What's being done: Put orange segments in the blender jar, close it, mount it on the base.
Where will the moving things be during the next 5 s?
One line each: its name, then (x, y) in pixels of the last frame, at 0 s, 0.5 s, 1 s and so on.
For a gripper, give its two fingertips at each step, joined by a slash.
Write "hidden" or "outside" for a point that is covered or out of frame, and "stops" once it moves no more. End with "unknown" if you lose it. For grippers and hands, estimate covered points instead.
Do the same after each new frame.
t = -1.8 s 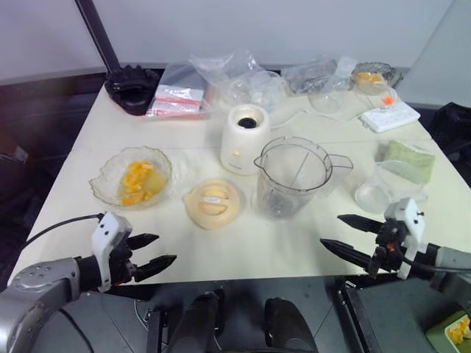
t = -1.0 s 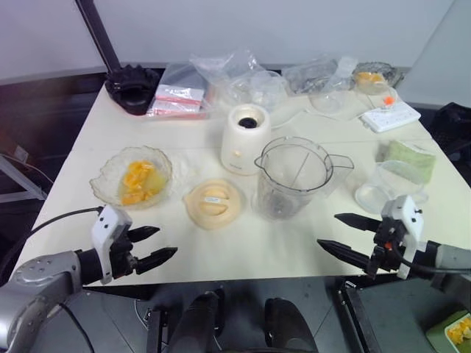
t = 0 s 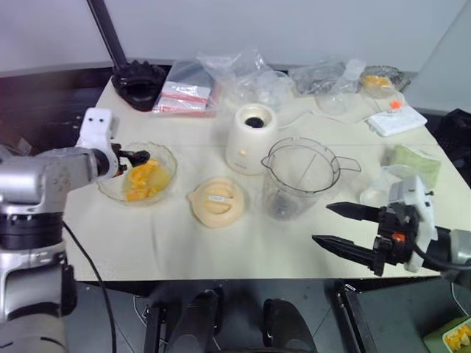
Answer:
orange segments: (137, 181) (137, 181) (137, 181) (137, 181) (138, 178) (131, 164) (145, 145) (229, 110) (312, 75) (325, 115) (301, 167)
left gripper: (143, 156)/(150, 154) (145, 166)/(156, 168) (145, 176)/(157, 177) (143, 172)/(157, 173) (139, 172)/(145, 174) (129, 159)/(134, 160) (146, 141)/(151, 144) (234, 103)/(238, 109) (321, 65)/(326, 74) (333, 108)/(336, 116) (321, 129)/(329, 147)
right gripper: (326, 206)/(311, 236) (325, 205)/(309, 235) (326, 203)/(310, 233) (327, 201)/(310, 230) (328, 200)/(310, 228) (330, 199)/(312, 226) (337, 198)/(317, 224) (349, 199)/(326, 222) (362, 200)/(334, 221) (369, 197)/(339, 217) (373, 197)/(343, 217)

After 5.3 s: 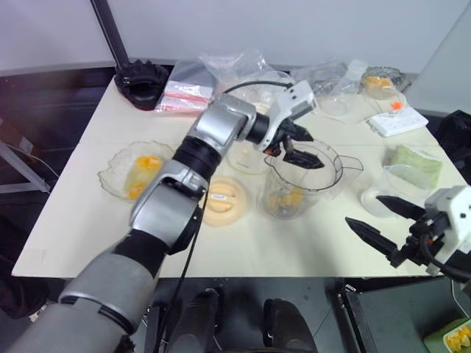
orange segments: (286, 199) (283, 198) (280, 198) stops
clear measuring cup: (395, 191) (395, 191) (392, 190) (392, 188) (389, 185) (386, 181) (390, 183) (393, 175) (397, 135) (363, 116) (335, 104)
clear blender jar: (300, 177) (300, 177) (297, 176) (297, 176) (294, 176) (289, 176) stops
left gripper: (313, 140)/(325, 165) (266, 89)/(282, 121) (238, 149)/(253, 182) (235, 160)/(253, 191) (234, 165)/(252, 196) (234, 165)/(252, 196) (233, 165)/(252, 196) (233, 168)/(251, 199) (235, 171)/(252, 204) (230, 166)/(247, 199) (226, 163)/(243, 194)
right gripper: (376, 196)/(345, 218) (456, 213)/(410, 218) (470, 210)/(445, 218) (454, 197)/(419, 205) (439, 188)/(408, 196) (424, 186)/(405, 191) (419, 188)/(412, 190) (423, 179)/(416, 182) (427, 137)/(419, 141) (395, 106)/(390, 112) (367, 81)/(362, 88)

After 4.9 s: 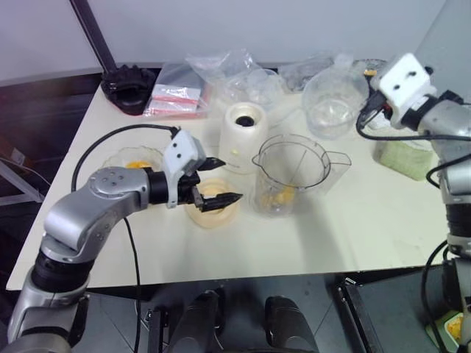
clear measuring cup: (336, 101) (329, 116) (325, 118) (322, 121) (353, 105) (393, 85) (424, 119) (411, 180) (400, 187) stops
left gripper: (226, 163)/(243, 195) (227, 160)/(244, 191) (227, 160)/(244, 190) (227, 158)/(245, 190) (229, 160)/(246, 192) (230, 162)/(247, 195) (233, 164)/(249, 197) (235, 167)/(252, 199) (234, 169)/(251, 201) (227, 169)/(243, 200) (217, 171)/(230, 199)
right gripper: (370, 81)/(366, 88) (355, 81)/(349, 88) (350, 77)/(344, 85) (340, 75)/(339, 85) (377, 78)/(374, 87) (425, 83)/(418, 90) (458, 129)/(450, 133) (444, 186)/(437, 189) (435, 196)/(419, 201) (440, 204)/(406, 209) (432, 208)/(391, 212)

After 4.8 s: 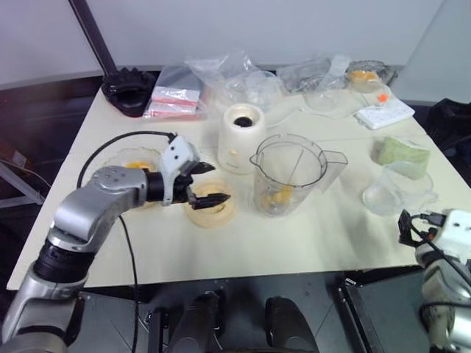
orange segments: (277, 197) (281, 198) (285, 199) stops
clear measuring cup: (398, 189) (403, 193) (408, 198) (410, 199) (407, 197) (404, 195) (407, 196) (408, 196) (409, 196) stops
peach blender lid: (212, 203) (216, 203) (219, 202) (233, 175) (255, 130) (277, 85) (305, 137) (308, 161) (309, 164) (309, 166) (310, 168)
clear blender jar: (288, 175) (294, 176) (300, 177) stops
left gripper: (216, 168)/(231, 196) (220, 175)/(228, 203) (224, 183)/(224, 210) (239, 157)/(238, 182) (260, 112)/(262, 134) (282, 67)/(285, 85) (312, 124)/(312, 139) (316, 151)/(314, 164) (317, 153)/(315, 166) (317, 155)/(316, 168) (317, 157)/(316, 170)
right gripper: (447, 210)/(404, 210) (409, 205)/(372, 215) (371, 200)/(339, 220) (362, 192)/(331, 213) (368, 188)/(336, 205) (375, 184)/(341, 196) (379, 181)/(342, 194) (377, 184)/(339, 197) (364, 181)/(332, 193) (351, 179)/(330, 188) (343, 181)/(335, 186)

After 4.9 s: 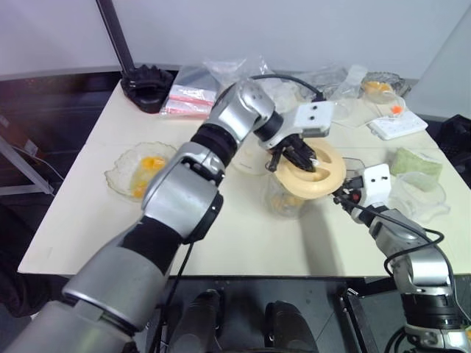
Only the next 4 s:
orange segments: (286, 199) (293, 200) (297, 198) (299, 193) (302, 188) (300, 122) (255, 87) (244, 98) (243, 106)
clear measuring cup: (412, 198) (415, 200) (414, 199) (411, 195) (408, 192) (403, 188) hidden (398, 186) (398, 186)
peach blender lid: (308, 168) (315, 166) (318, 162) (318, 156) (318, 151) (317, 60) (270, 12) (252, 27) (247, 37)
clear blender jar: (302, 179) (308, 180) (311, 177) (312, 172) (314, 166) (311, 93) (264, 57) (249, 69) (247, 76)
left gripper: (316, 158)/(315, 171) (321, 155)/(322, 167) (306, 139)/(312, 153) (278, 115)/(290, 134) (250, 90)/(268, 114) (203, 124)/(223, 146) (170, 125)/(197, 142) stops
right gripper: (342, 181)/(334, 186) (345, 183)/(338, 187) (348, 179)/(340, 184) (350, 173)/(342, 177) (351, 167)/(344, 171) (350, 88)/(343, 93) (303, 47)/(296, 52) (288, 57)/(281, 63) (283, 65)/(277, 70)

